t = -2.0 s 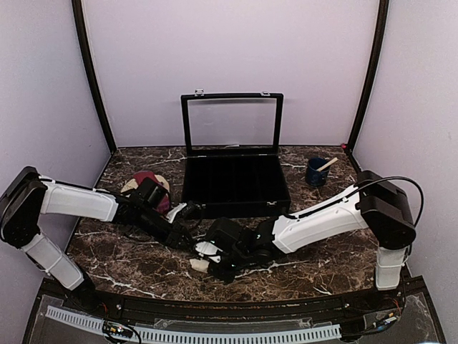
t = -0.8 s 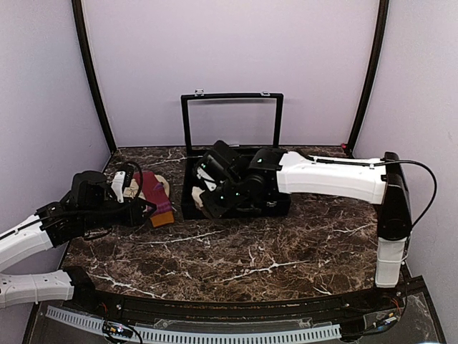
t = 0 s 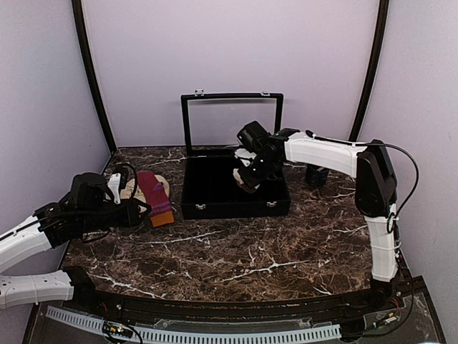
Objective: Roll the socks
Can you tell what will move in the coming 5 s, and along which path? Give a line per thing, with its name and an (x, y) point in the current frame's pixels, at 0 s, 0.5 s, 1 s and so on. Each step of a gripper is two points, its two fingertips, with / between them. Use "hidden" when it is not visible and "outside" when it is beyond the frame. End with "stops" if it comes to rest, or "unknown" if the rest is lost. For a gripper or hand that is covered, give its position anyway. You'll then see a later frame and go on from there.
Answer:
rolled beige and brown sock: (245, 181) (247, 193) (248, 196) (248, 197) (248, 197) (248, 197) (248, 197) hidden hidden hidden hidden
robot's left gripper: (140, 209)/(151, 208) (143, 211)/(154, 210) (144, 211)/(155, 210) (145, 212)/(156, 211) (148, 211)/(159, 210) (149, 210)/(160, 209) (146, 209)/(158, 207) (145, 219)/(157, 213) (151, 223)/(161, 216) (153, 223)/(161, 218) (157, 219)/(157, 219)
robot's right gripper: (246, 183)/(249, 181) (248, 199)/(250, 198) (250, 201)/(252, 200) (248, 203)/(250, 201) (244, 203)/(251, 198) (242, 193)/(251, 187) (239, 185)/(249, 177) (225, 209)/(235, 200) (223, 214)/(233, 204) (220, 208)/(230, 198) (215, 202)/(226, 192)

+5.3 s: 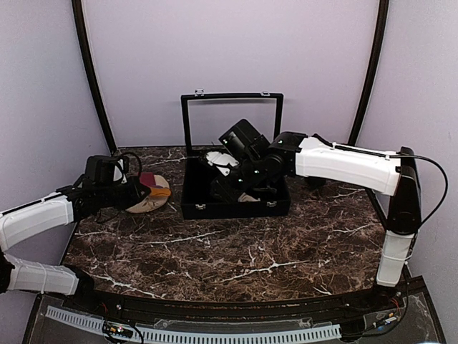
maroon sock with orange cuff: (150, 186) (139, 198) (129, 211) (152, 224) (185, 234) (198, 238) (205, 241) (205, 242) (216, 242) (230, 241) (235, 240)
robot's left gripper: (150, 191)/(150, 191) (142, 188)/(142, 188) (112, 171)/(112, 171) (142, 194)/(142, 194) (194, 223)/(194, 222) (211, 218)/(211, 218) (211, 221)/(211, 221) (210, 224)/(210, 224) (206, 218)/(213, 216) (200, 230)/(205, 230) (195, 243)/(199, 243)
robot's right gripper: (212, 195)/(223, 185) (210, 199)/(223, 189) (212, 198)/(228, 186) (251, 174)/(269, 163) (251, 224)/(262, 206) (235, 251)/(243, 227) (227, 244)/(235, 219) (223, 228)/(223, 227) (239, 221)/(239, 221) (266, 225)/(267, 224) (271, 218)/(272, 218)

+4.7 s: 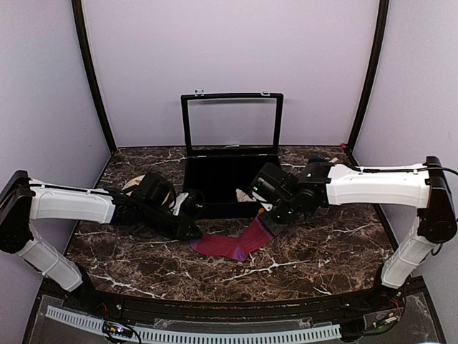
maroon sock with orange cuff: (235, 242) (235, 239) (232, 239) (226, 240) (216, 241) stops
robot's left gripper: (197, 237)/(202, 237) (192, 246)/(195, 246) (188, 250)/(189, 250) (182, 244)/(185, 245) (177, 242)/(180, 242) (171, 244)/(174, 245) (167, 246)/(170, 247) (167, 243)/(171, 244) (191, 233)/(192, 233) (195, 240)/(195, 240) (190, 250)/(190, 251)
robot's right gripper: (270, 221)/(271, 221) (268, 216)/(268, 215) (261, 209)/(262, 209) (239, 219)/(239, 218) (210, 228)/(211, 227) (199, 237)/(201, 235) (192, 242)/(197, 239) (195, 246)/(208, 237) (229, 229)/(230, 229) (213, 234)/(213, 234) (215, 237)/(215, 237)

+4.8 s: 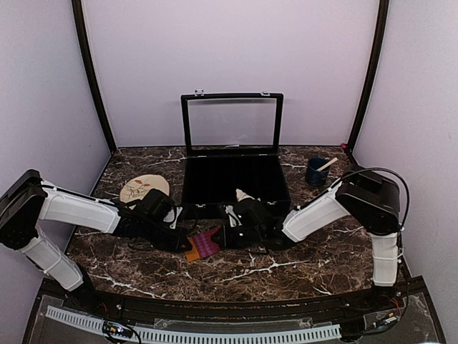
maroon sock with orange cuff: (213, 242) (213, 242) (215, 241) (219, 242) (223, 246) (226, 246) (228, 244) (228, 244) (228, 244) (229, 244) (220, 250)
robot's left gripper: (191, 248)/(191, 248) (192, 250)/(192, 250) (194, 247)/(194, 247) (198, 243)/(199, 243) (202, 238)/(202, 238) (209, 233)/(210, 233) (210, 233)/(211, 234) (206, 227)/(212, 230) (191, 210)/(198, 214) (181, 229)/(186, 234) (182, 241)/(188, 245)
robot's right gripper: (212, 237)/(212, 237) (221, 236)/(221, 236) (231, 235)/(231, 235) (236, 237)/(236, 237) (240, 260)/(240, 260) (225, 274)/(225, 274) (233, 257)/(238, 253) (249, 229)/(255, 224) (247, 238)/(251, 234) (247, 245)/(251, 243) (235, 259)/(240, 257)

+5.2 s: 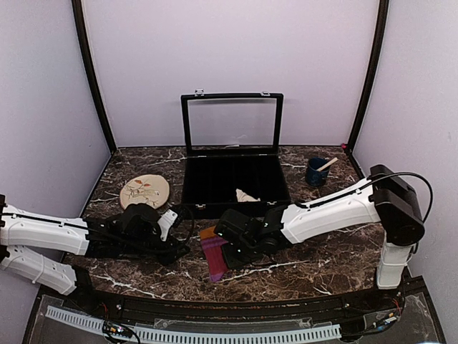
maroon sock with orange cuff: (216, 253) (217, 253) (217, 253) (217, 253) (217, 253) (217, 253) (217, 252) (217, 255) (215, 261) (213, 262) (208, 266)
robot's left gripper: (183, 246)/(189, 250) (185, 252)/(191, 258) (209, 248)/(216, 258) (214, 267)/(219, 279) (212, 272)/(216, 284) (211, 274)/(215, 284) (215, 277)/(216, 279) (217, 280)/(218, 281) (220, 288)/(220, 289) (210, 283)/(210, 283) (204, 285)/(204, 285)
robot's right gripper: (226, 259)/(232, 258) (214, 245)/(233, 241) (248, 205)/(276, 199) (271, 211)/(294, 204) (268, 215)/(292, 207) (268, 216)/(291, 208) (268, 216)/(289, 209) (271, 219)/(289, 211) (268, 239)/(283, 228) (250, 270)/(263, 248) (230, 283)/(238, 256)

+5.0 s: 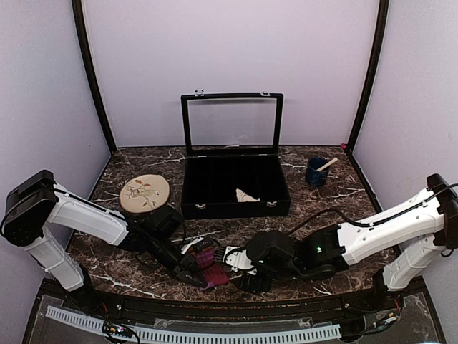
maroon sock with orange cuff: (208, 266) (206, 266) (204, 266) (203, 265) (200, 265) (198, 266) (199, 269) (200, 261) stops
robot's left gripper: (204, 285)/(205, 285) (199, 285)/(200, 284) (199, 283)/(199, 283) (197, 284)/(197, 284) (196, 283)/(196, 283) (186, 274)/(190, 273) (178, 254)/(183, 254) (171, 247)/(174, 248) (194, 262)/(198, 266) (198, 269)/(201, 273) (194, 264)/(198, 269)
robot's right gripper: (232, 283)/(239, 256) (219, 292)/(222, 267) (215, 295)/(214, 279) (215, 287)/(215, 279) (214, 284)/(214, 283) (212, 284)/(212, 284) (212, 287)/(212, 287) (214, 277)/(215, 277) (212, 273)/(212, 272) stops

